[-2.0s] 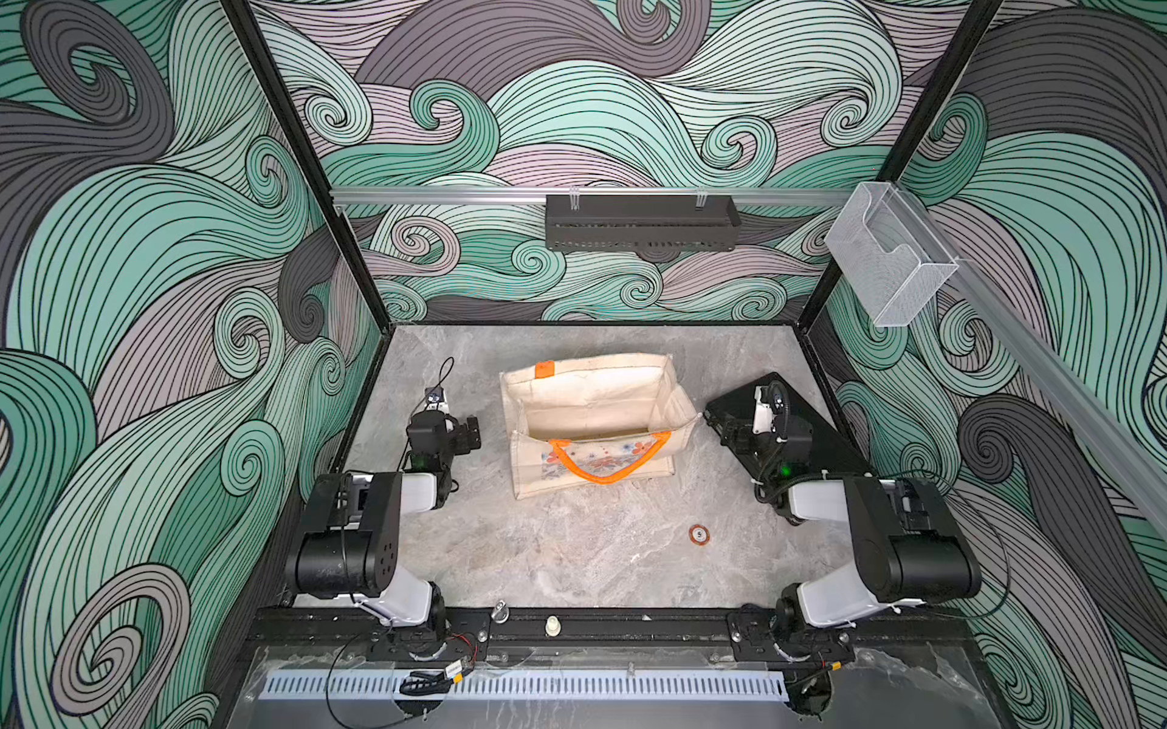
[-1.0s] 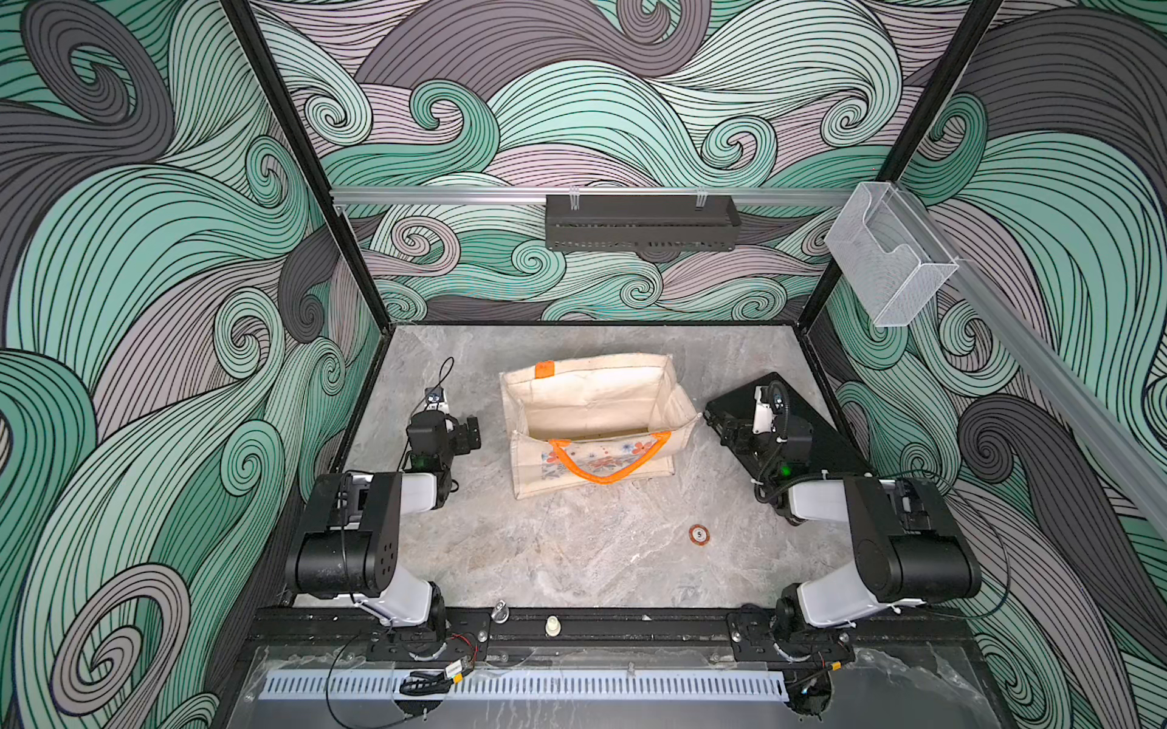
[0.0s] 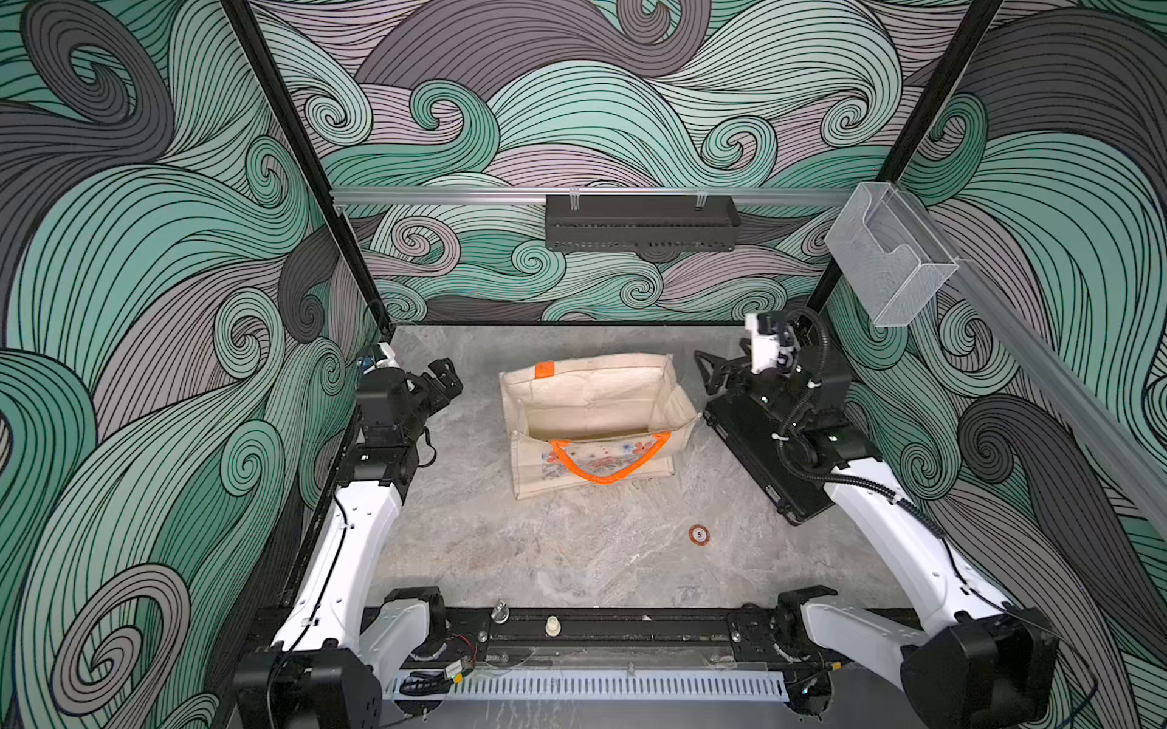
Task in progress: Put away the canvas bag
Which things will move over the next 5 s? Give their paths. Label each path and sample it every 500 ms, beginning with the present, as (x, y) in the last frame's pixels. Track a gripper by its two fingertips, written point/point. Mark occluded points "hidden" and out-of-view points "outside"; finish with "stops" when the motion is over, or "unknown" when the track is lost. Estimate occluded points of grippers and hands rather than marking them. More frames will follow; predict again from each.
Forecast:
canvas bag with orange handles: (594, 423) (594, 423) (594, 423) (618, 417) (619, 418) stops
robot's left gripper: (411, 387)/(450, 362) (447, 402)/(481, 383) (464, 399)/(495, 385) (514, 383)/(546, 402) (519, 378)/(542, 406) (541, 382)/(560, 414) (533, 379)/(556, 410) (555, 381)/(566, 407) (566, 397)/(568, 401) (567, 400)/(567, 402) (565, 408)/(566, 410)
robot's right gripper: (698, 353)/(740, 342) (556, 447)/(570, 410) (546, 442)/(546, 439) (580, 427)/(580, 425) (577, 419)/(577, 417) (573, 421)/(573, 418) (573, 421)/(574, 419) (577, 414)/(577, 411) (582, 406)/(584, 401) (587, 386)/(598, 351) (580, 397)/(588, 364)

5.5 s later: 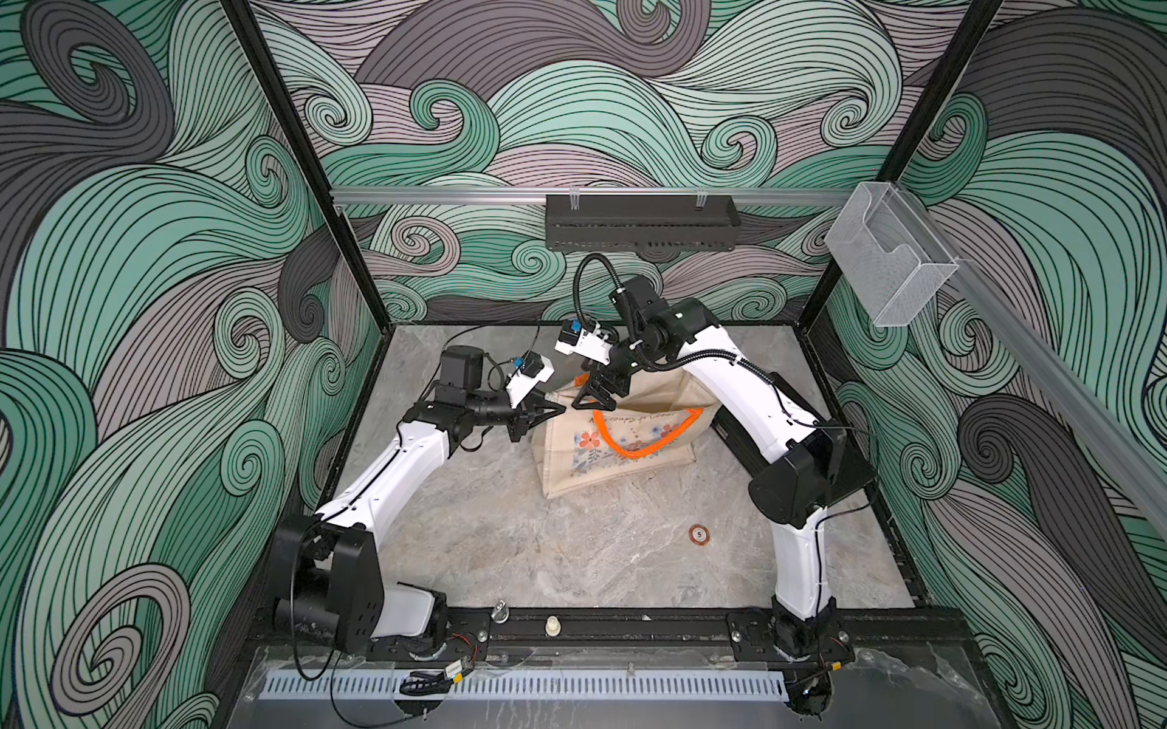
canvas bag with orange handles: (624, 426) (618, 426) (617, 427) (619, 428) (620, 424) (622, 421) (620, 419) (594, 425) (588, 420) stops
robot's left gripper: (564, 407)/(565, 409) (552, 400)/(553, 402) (555, 360)/(574, 395) (565, 373)/(578, 397) (566, 397)/(569, 404) (565, 403)/(567, 406) (563, 405)/(564, 408) (538, 401)/(539, 404) (535, 397)/(536, 400) (566, 352)/(584, 395) (539, 338)/(569, 381)
robot's right gripper: (577, 405)/(585, 370) (586, 390)/(588, 379) (583, 393)/(584, 391) (585, 395)/(585, 393) (585, 386)/(592, 376) (632, 383)/(659, 350) (597, 386)/(610, 346) (596, 401)/(604, 369) (618, 382)/(619, 380) (612, 392)/(613, 390) (613, 393)/(614, 391)

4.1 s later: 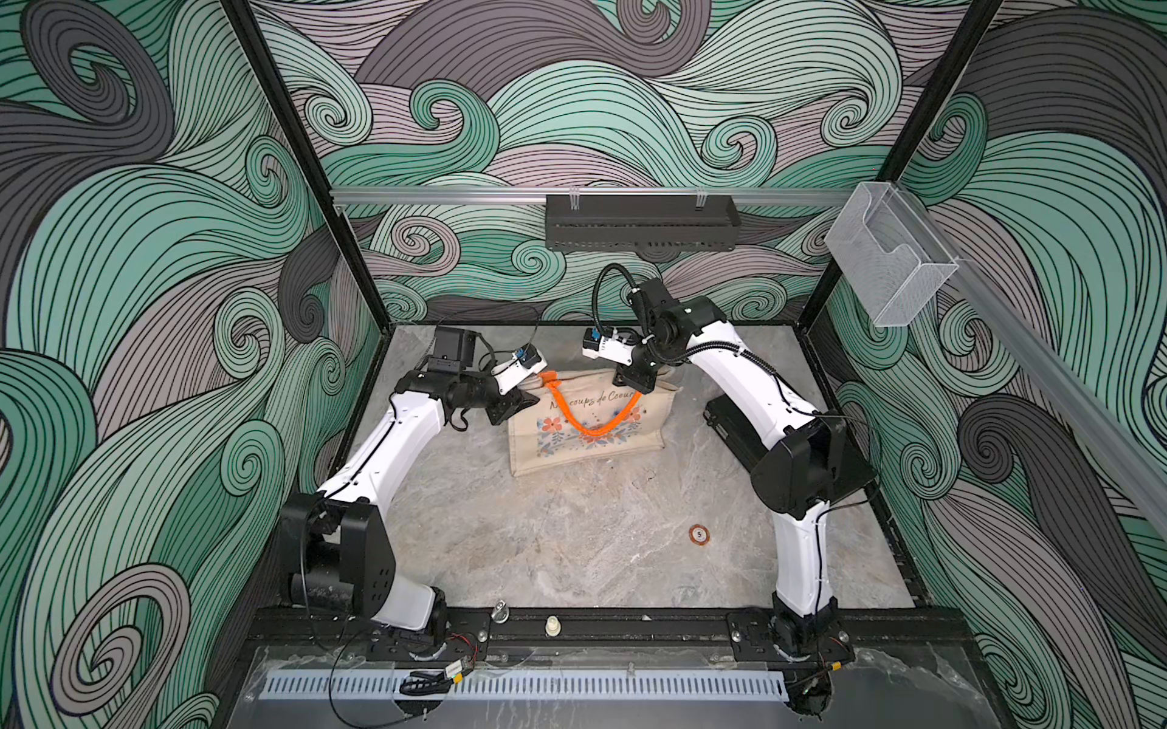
robot's left gripper: (531, 387)/(538, 401) (570, 351)/(588, 394) (560, 337)/(587, 381) (581, 365)/(599, 400) (587, 385)/(589, 391) (585, 395)/(585, 396) (583, 397)/(583, 398) (581, 397)/(581, 397) (575, 372)/(589, 402) (615, 373)/(627, 409) (627, 392)/(630, 404)
robot's right gripper: (618, 383)/(618, 381) (612, 393)/(613, 391) (612, 391)/(612, 389) (613, 400)/(614, 399) (616, 399)/(617, 397) (614, 394)/(631, 372) (637, 415)/(658, 385) (639, 423)/(651, 404) (640, 409)/(641, 407) stops

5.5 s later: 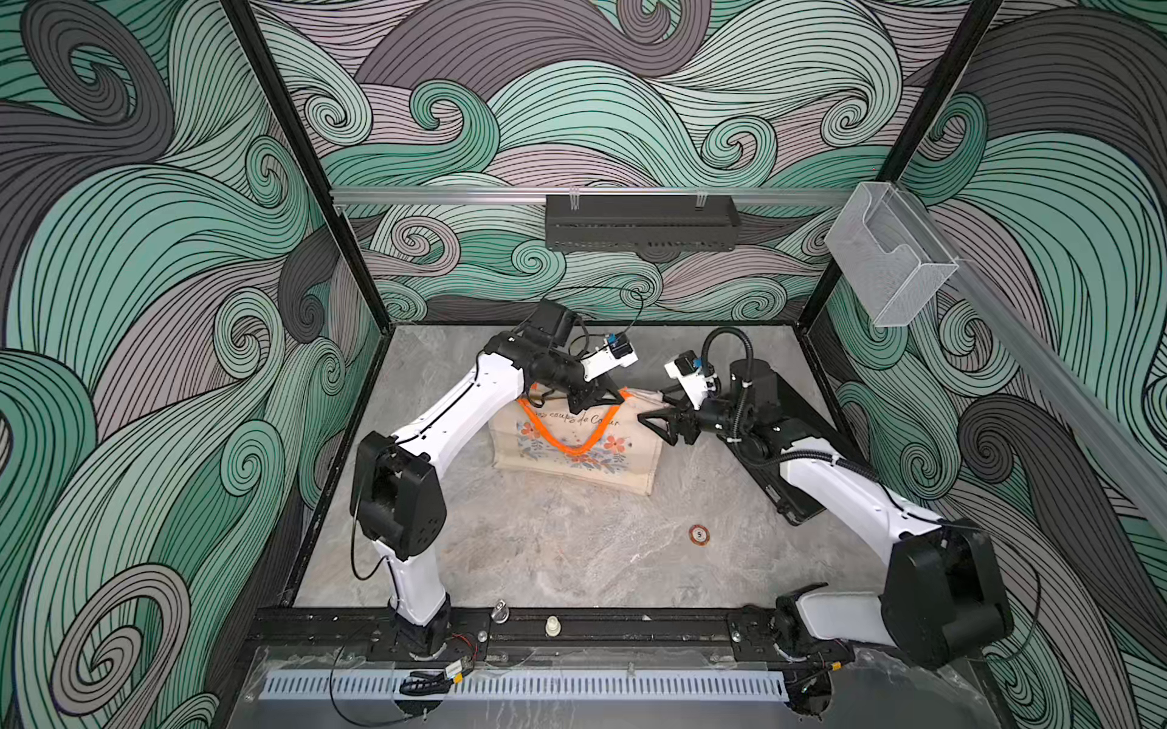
canvas bag with orange handles: (576, 436) (567, 432) (565, 436) (562, 441) (558, 436) (554, 432) (546, 422) (539, 416) (538, 413) (529, 410) (532, 404)
robot's left gripper: (620, 396)/(620, 399) (604, 384)/(605, 387) (605, 382)/(609, 395) (625, 399)/(627, 405) (601, 386)/(603, 392) (596, 374)/(597, 380) (578, 362)/(579, 368) (567, 355)/(568, 361) (567, 353)/(569, 359) stops
robot's right gripper: (639, 417)/(656, 396) (636, 419)/(646, 405) (627, 422)/(627, 421) (627, 429)/(628, 428) (638, 431)/(660, 417) (631, 451)/(639, 441) (629, 451)/(632, 443) (643, 460)/(669, 423) (628, 424)/(649, 390) (615, 428)/(625, 407) (614, 430)/(615, 428)

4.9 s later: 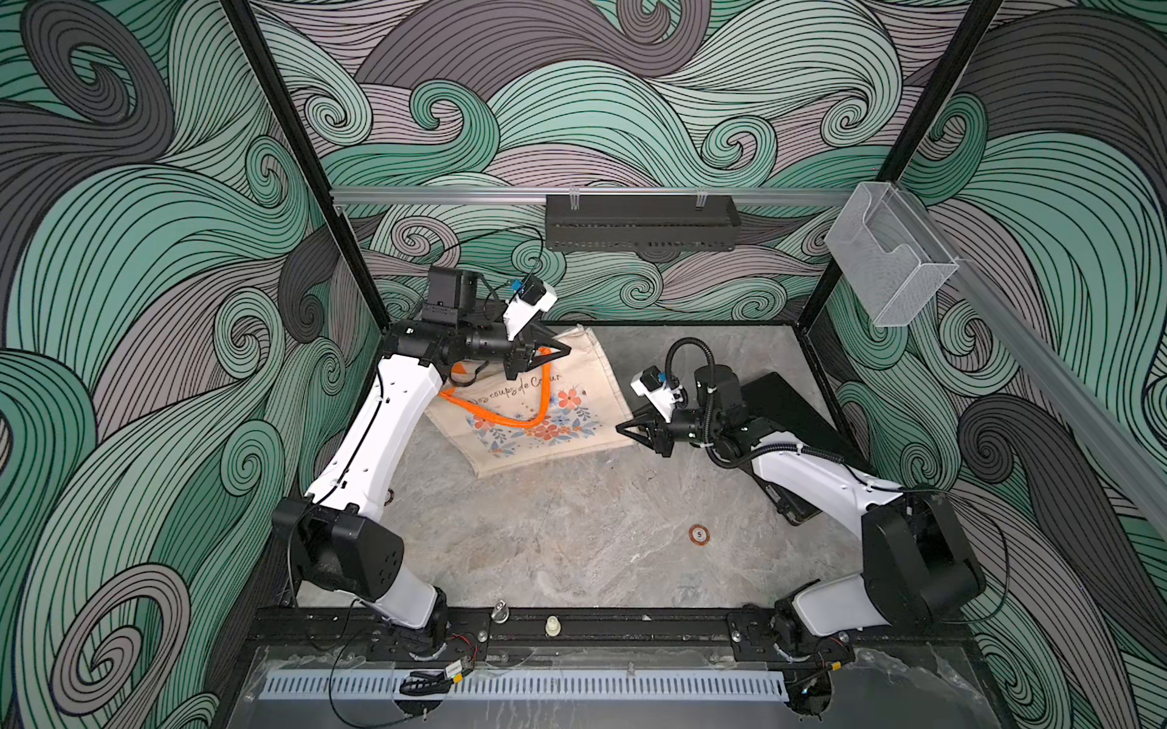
canvas bag with orange handles: (531, 403) (538, 410) (561, 401) (584, 400) (597, 402) (598, 407) (583, 423) (582, 432) stops
robot's left gripper: (567, 344)/(569, 349) (562, 340)/(571, 357) (478, 315)/(525, 322) (469, 396)/(506, 386) (505, 410)/(523, 403) (521, 422)/(526, 421) (506, 456)/(507, 456) (477, 443)/(504, 433) (538, 419)/(548, 414) (524, 450)/(533, 444) (521, 449)/(543, 437)
robot's right gripper: (617, 429)/(619, 423) (620, 445)/(622, 444) (634, 434)/(635, 434) (645, 440)/(646, 441) (649, 447)/(660, 454) (657, 441)/(672, 446) (647, 454)/(657, 455) (652, 457)/(679, 456) (604, 459)/(608, 458) (627, 482)/(628, 482) (619, 441)/(624, 440)

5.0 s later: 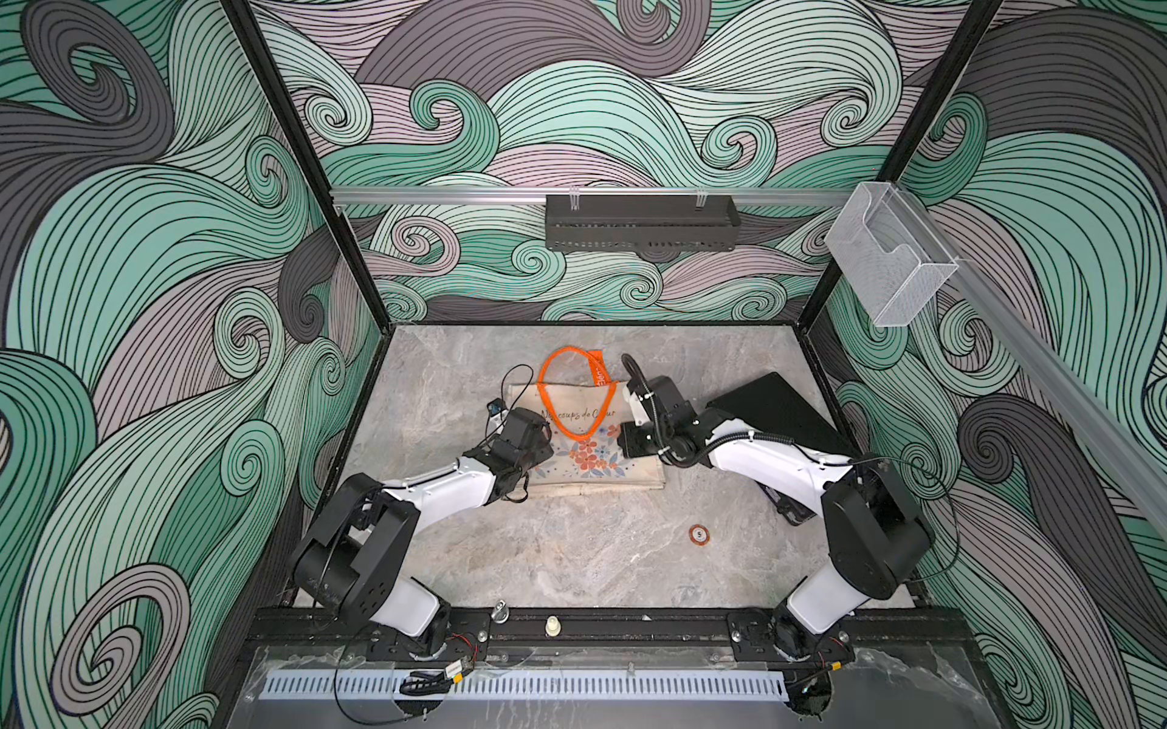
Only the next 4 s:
robot's left gripper: (521, 449)/(543, 437) (530, 472)/(535, 469) (523, 482)/(528, 478) (517, 435)/(536, 424) (522, 429)/(533, 422) (500, 427)/(520, 415) (421, 418)/(467, 408) (409, 435)/(453, 425) (420, 419)/(463, 412)
robot's right gripper: (619, 441)/(624, 440) (616, 413)/(616, 413) (632, 409)/(633, 409) (628, 405)/(630, 405) (639, 452)/(640, 452) (646, 445)/(661, 445) (714, 424)/(760, 422) (731, 424)/(777, 427) (731, 415)/(775, 419)

